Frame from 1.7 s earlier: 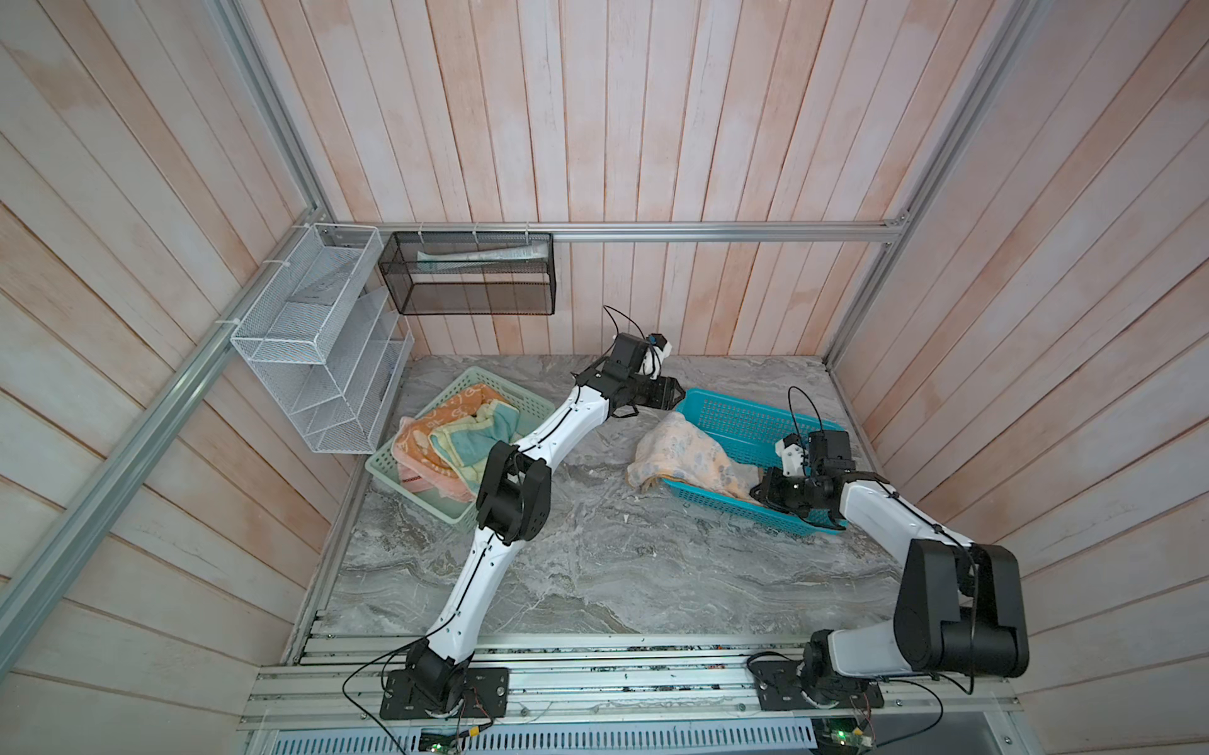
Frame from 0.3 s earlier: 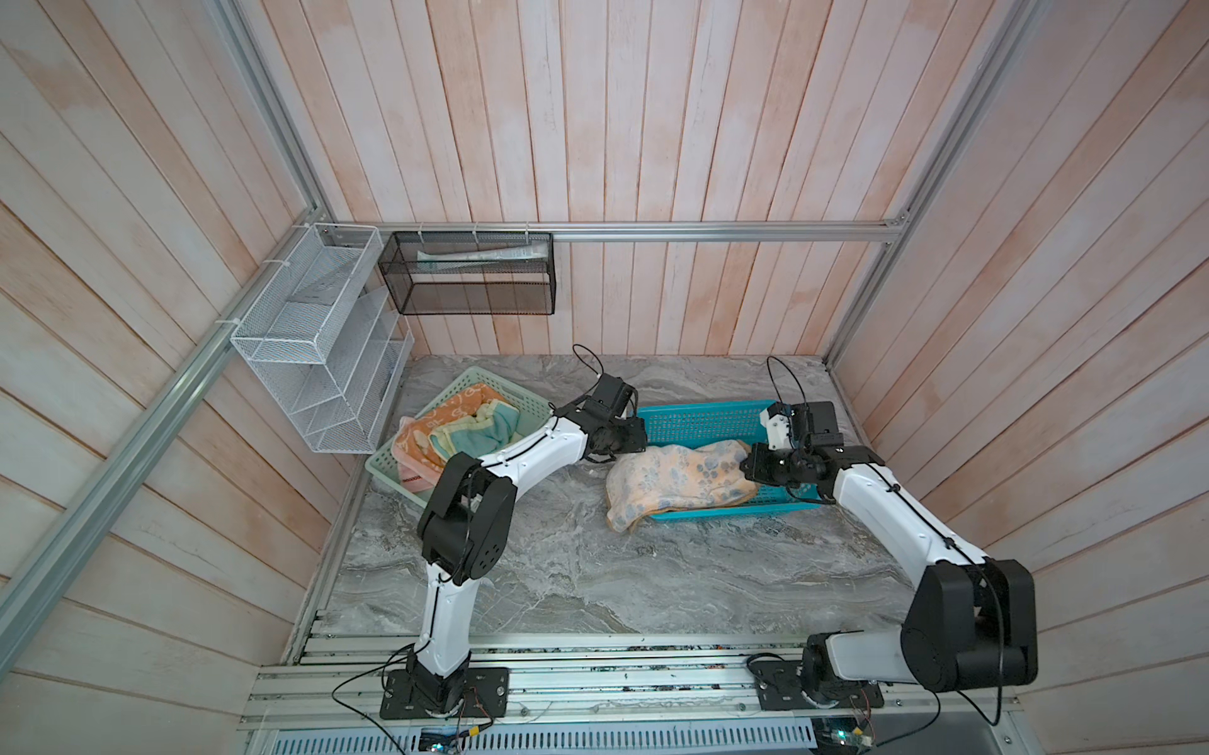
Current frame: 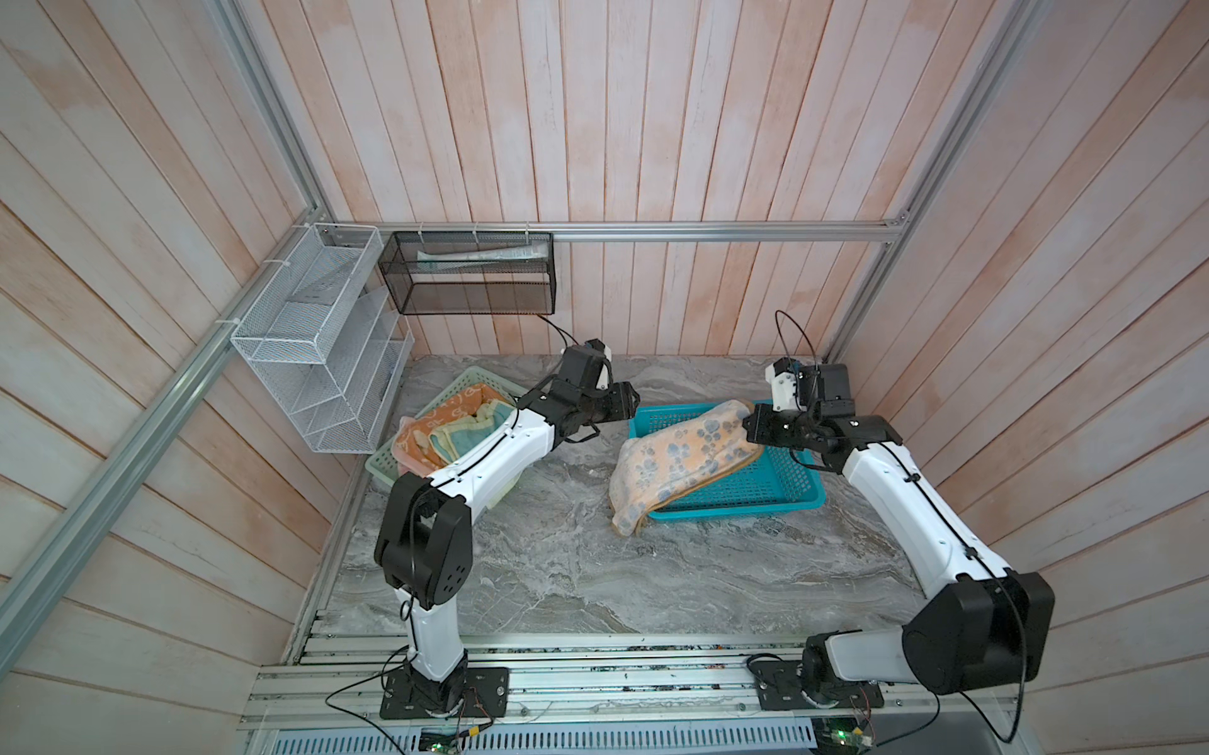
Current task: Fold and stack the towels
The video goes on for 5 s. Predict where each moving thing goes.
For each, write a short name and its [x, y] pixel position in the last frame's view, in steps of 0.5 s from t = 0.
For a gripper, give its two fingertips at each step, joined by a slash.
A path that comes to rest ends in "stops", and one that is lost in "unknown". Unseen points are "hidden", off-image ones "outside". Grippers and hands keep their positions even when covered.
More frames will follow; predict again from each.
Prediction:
peach patterned towel: [680, 461] [704, 426] [722, 392] [734, 420] [726, 447] [697, 445] [665, 437] [653, 432] [652, 438] [667, 453] [680, 457]
teal plastic basket: [723, 462] [750, 451] [766, 446] [769, 445] [771, 445] [762, 446] [737, 448] [705, 449] [686, 449] stops
left gripper: [638, 394]/[637, 404] [629, 398]/[627, 405] [620, 400]/[619, 407] [616, 408]/[615, 415] [623, 405]/[621, 413] [627, 404]/[626, 412] [614, 409]/[614, 417] [595, 399]/[594, 409] stops
right gripper: [742, 419]/[744, 427] [761, 373]/[763, 381] [779, 330]/[781, 337] [796, 392]/[795, 399] [783, 441]/[782, 449] [727, 457]/[727, 465] [681, 447]/[683, 456] [686, 401]/[688, 411] [704, 394]/[706, 404] [724, 425]/[727, 437] [721, 426]/[727, 443]

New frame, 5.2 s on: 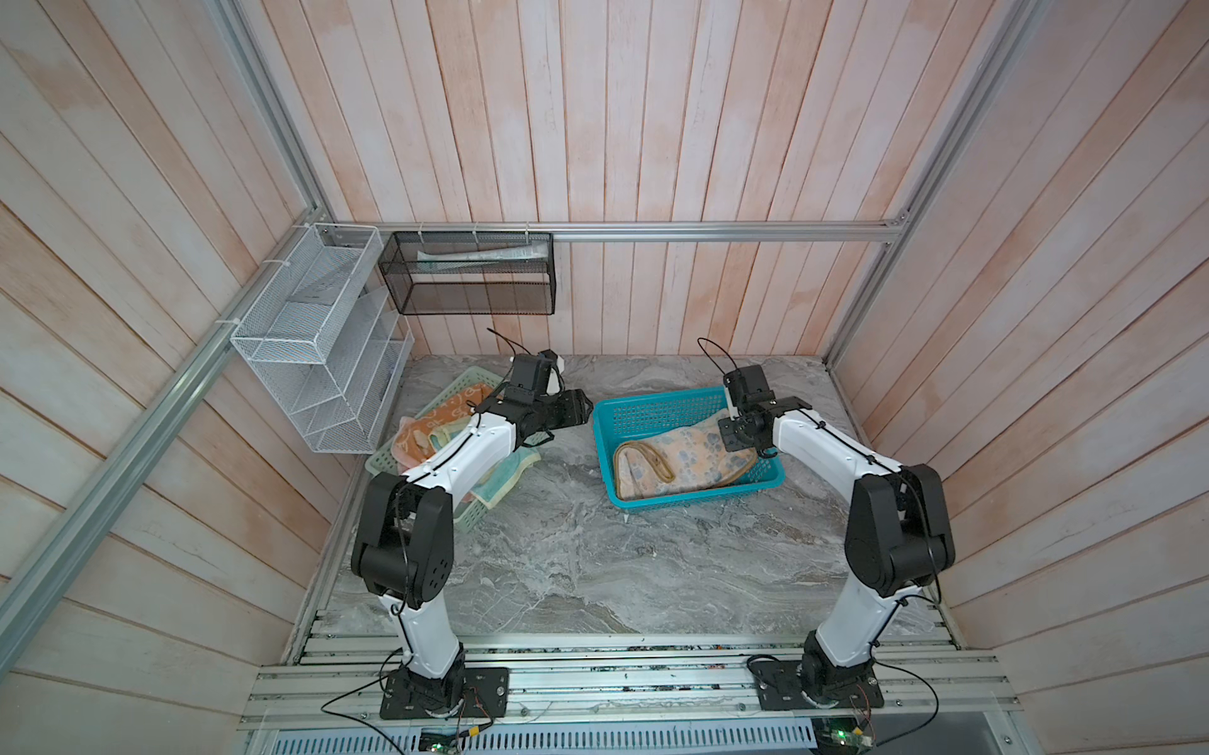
peach patterned towel: [686, 459] [688, 459] [685, 462] [688, 459] [703, 442] [718, 427] stops
teal plastic basket: [686, 449] [686, 449] [683, 449] [688, 445] [707, 429] [722, 415] stops
teal and yellow towel: [486, 455] [486, 455] [484, 448] [484, 444] [484, 447] [486, 453] [487, 453] [487, 453] [550, 414] [601, 429] [589, 489]
left gripper: [593, 400]/[591, 410] [587, 398]/[586, 408] [605, 462]/[602, 470] [623, 496]/[619, 503] [614, 454]/[611, 463] [550, 416]/[546, 426] [482, 446]/[473, 453] [474, 444]/[464, 450] [533, 379]/[528, 386] [576, 384]/[575, 391] [567, 458]/[565, 468]
right gripper: [720, 427]/[727, 445] [731, 396]/[735, 417] [676, 435]/[680, 450] [639, 456]/[645, 467] [651, 429]/[655, 439] [657, 407]/[662, 420] [622, 436]/[629, 451] [620, 438]/[627, 453] [618, 448]/[627, 464] [637, 468]/[646, 482] [658, 459]/[668, 474]

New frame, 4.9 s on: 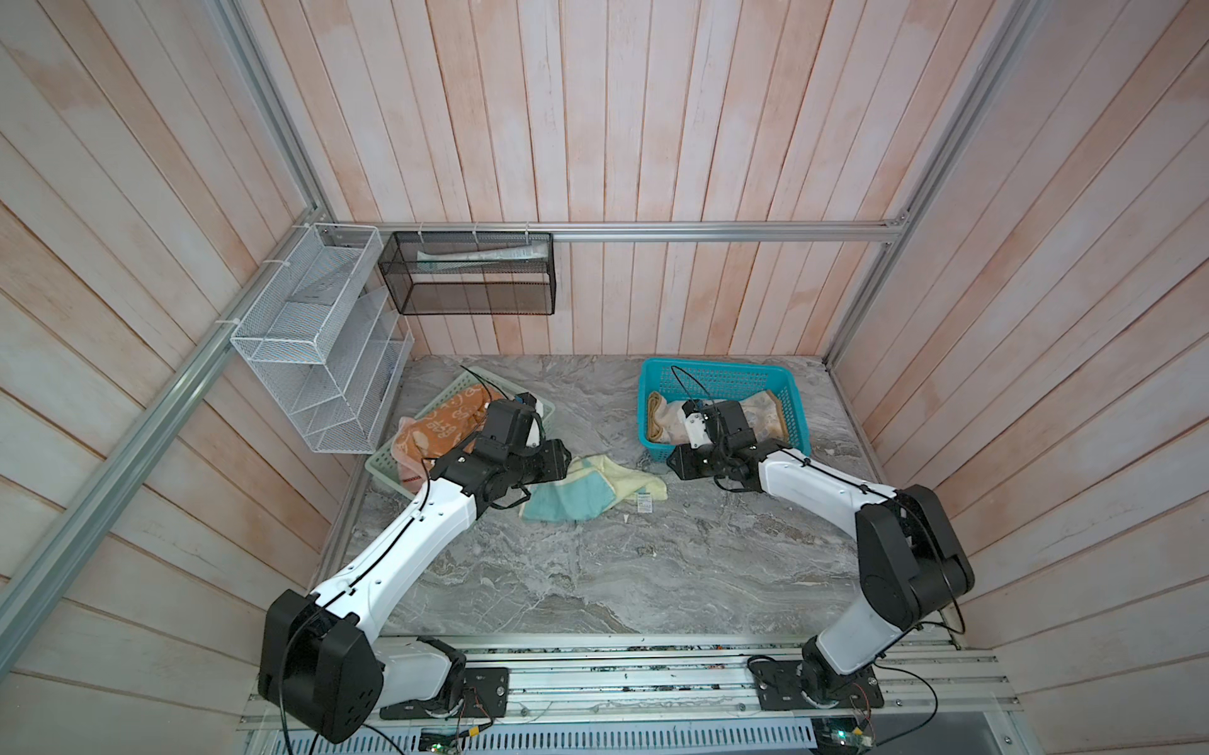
teal and yellow towel: [589, 489] [589, 490] [589, 491] [587, 497] [584, 504] [582, 504] [584, 492] [582, 480] [593, 529] [604, 561] [604, 561]
left gripper: [571, 455]/[569, 464] [551, 473]/[549, 483] [531, 491]/[529, 502] [538, 493]/[536, 505] [548, 496]/[544, 510] [556, 488]/[552, 496] [549, 461]/[547, 468] [544, 430]/[542, 436] [568, 468]/[565, 475] [593, 488]/[588, 499] [605, 496]/[599, 507]
right gripper: [667, 459]/[676, 474] [624, 462]/[633, 476] [582, 466]/[589, 478] [596, 492]/[603, 504] [616, 521]/[623, 534] [614, 519]/[622, 531] [624, 485]/[629, 493] [636, 450]/[639, 456] [660, 491]/[663, 498] [670, 526]/[675, 534] [667, 530]/[673, 539]

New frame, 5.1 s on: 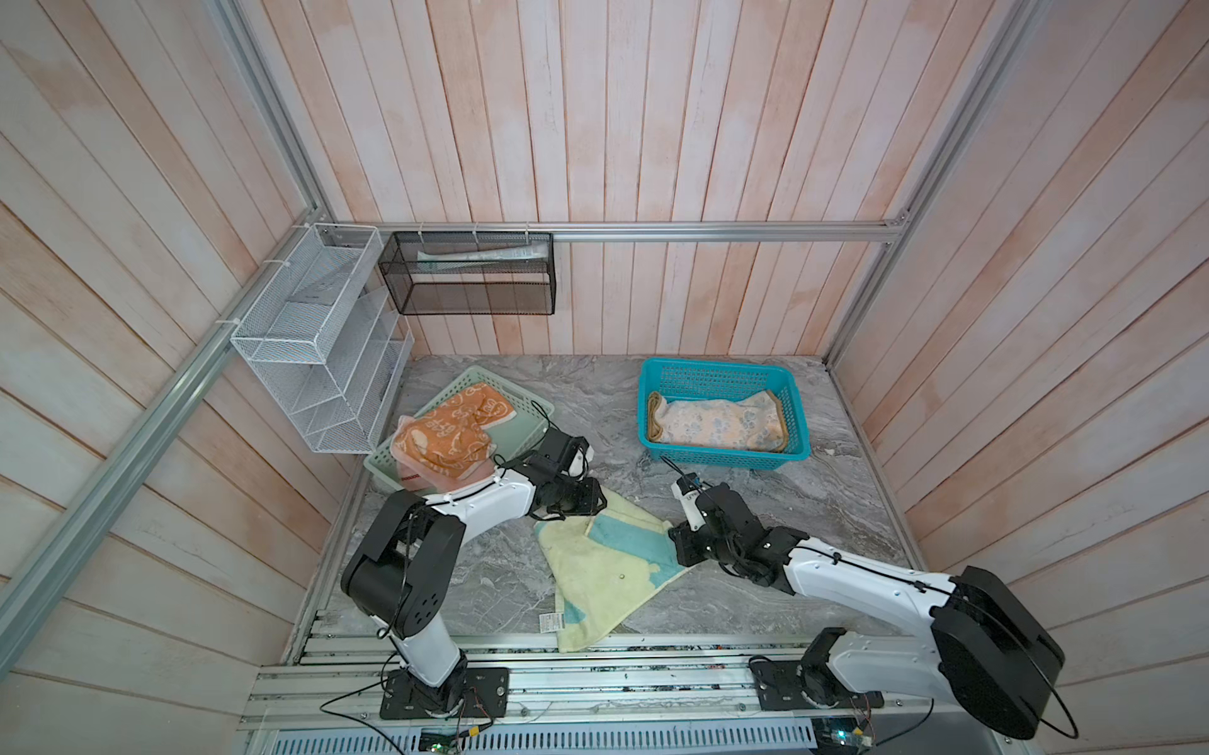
peach patterned towel: [718, 423] [718, 423] [718, 423] [718, 423] [718, 423] [718, 423] [718, 423] [717, 400] [716, 385] hidden hidden
teal plastic basket: [722, 413] [722, 413] [722, 413] [722, 413] [722, 413] [722, 413] [722, 413] [720, 392] [720, 377] stops
teal and yellow towel: [604, 561] [604, 561] [604, 541] [604, 521] [605, 530] [606, 539] [611, 535] [630, 502] [637, 462] [644, 443] [637, 455]
left gripper: [606, 498]/[601, 510] [604, 506]/[599, 515] [594, 475]/[590, 483] [584, 444]/[582, 451] [593, 468]/[590, 475] [602, 492]/[598, 500] [604, 490]/[602, 496] [607, 440]/[605, 446] [592, 388]/[591, 393] [574, 369]/[572, 374] [572, 380]/[571, 386]
right gripper: [667, 530]/[673, 540] [665, 528]/[669, 536] [672, 495]/[674, 502] [678, 462]/[680, 468] [678, 483]/[681, 490] [678, 505]/[682, 512] [689, 482]/[691, 490] [696, 426]/[698, 432] [702, 389]/[703, 394] [725, 358]/[725, 364] [701, 375]/[702, 381]

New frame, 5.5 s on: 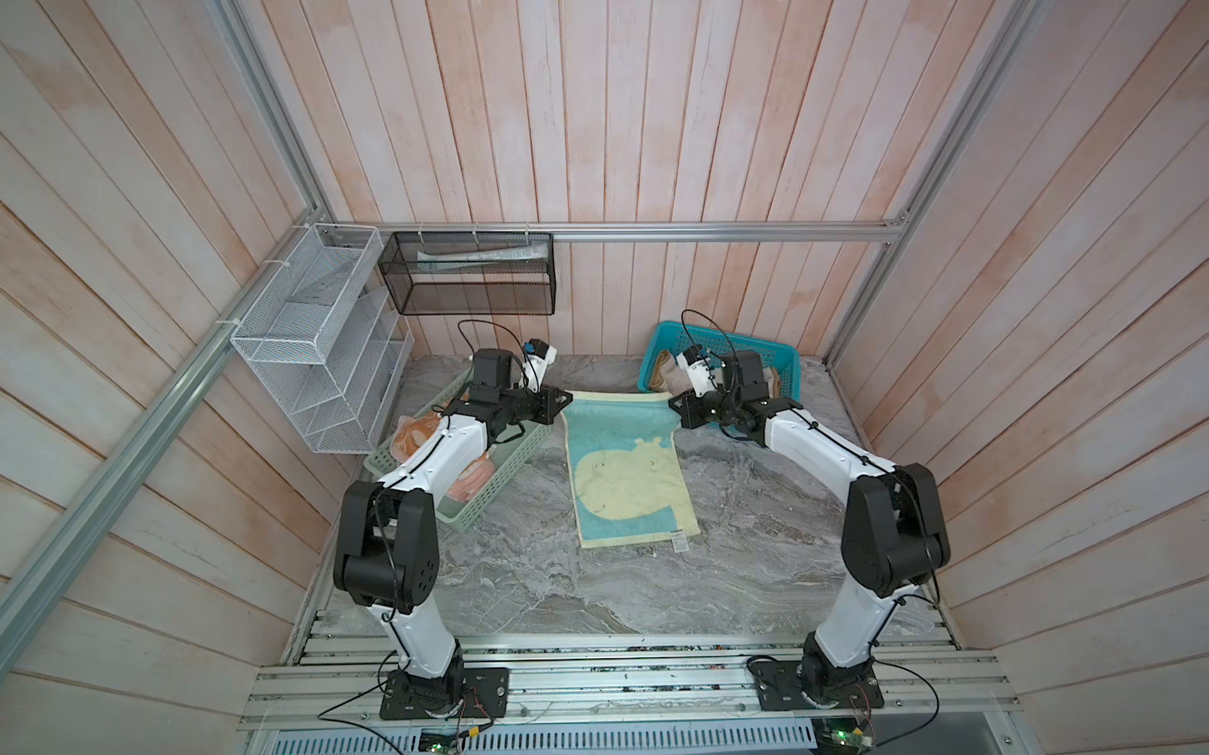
teal and yellow towel: [627, 470] [633, 496] [627, 502] [627, 502] [627, 502] [625, 510] [623, 506] [625, 472] [593, 527] [608, 562] [608, 562]
left gripper: [572, 394]/[571, 400] [591, 491]/[589, 496] [582, 508]/[580, 513] [582, 493]/[580, 500] [582, 510]/[580, 517] [576, 527]/[574, 532] [574, 468]/[574, 474] [569, 447]/[567, 453] [557, 444]/[555, 449] [569, 508]/[567, 513] [569, 509]/[567, 514]
right gripper: [669, 400]/[671, 406] [678, 472]/[680, 478] [665, 510]/[667, 515] [678, 493]/[680, 500] [667, 493]/[669, 498] [669, 506]/[671, 512] [663, 455]/[665, 461] [656, 476]/[659, 481] [648, 496]/[650, 502] [656, 532]/[659, 540] [647, 540]/[651, 546]

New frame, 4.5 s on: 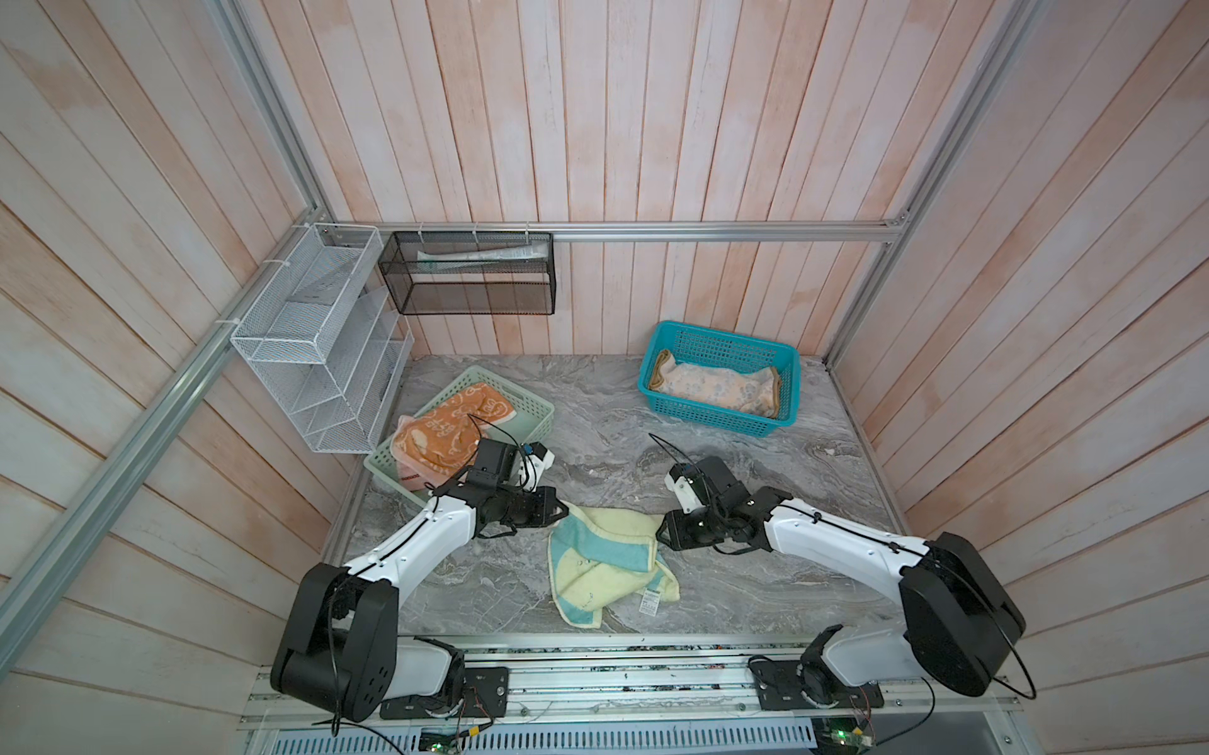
teal and yellow towel: [608, 562] [608, 562] [608, 557] [607, 517] [614, 468] [641, 440] [637, 454] [614, 493] [612, 503] [612, 525] [612, 534]
left gripper: [569, 508]/[567, 513] [569, 509]/[567, 514] [567, 498]/[565, 504] [557, 427]/[556, 433] [561, 384]/[559, 390] [558, 375]/[558, 381] [559, 378]/[558, 384] [561, 392]/[560, 398] [564, 452]/[564, 458] [564, 524]/[564, 530] [563, 544]/[561, 549]
right gripper: [656, 532]/[659, 540] [647, 540]/[651, 546] [640, 528]/[643, 533] [647, 427]/[649, 432] [668, 376]/[670, 382] [717, 354]/[719, 361] [709, 364]/[711, 371] [665, 394]/[667, 400] [667, 445]/[669, 450] [668, 520]/[670, 525] [665, 538]/[667, 544]

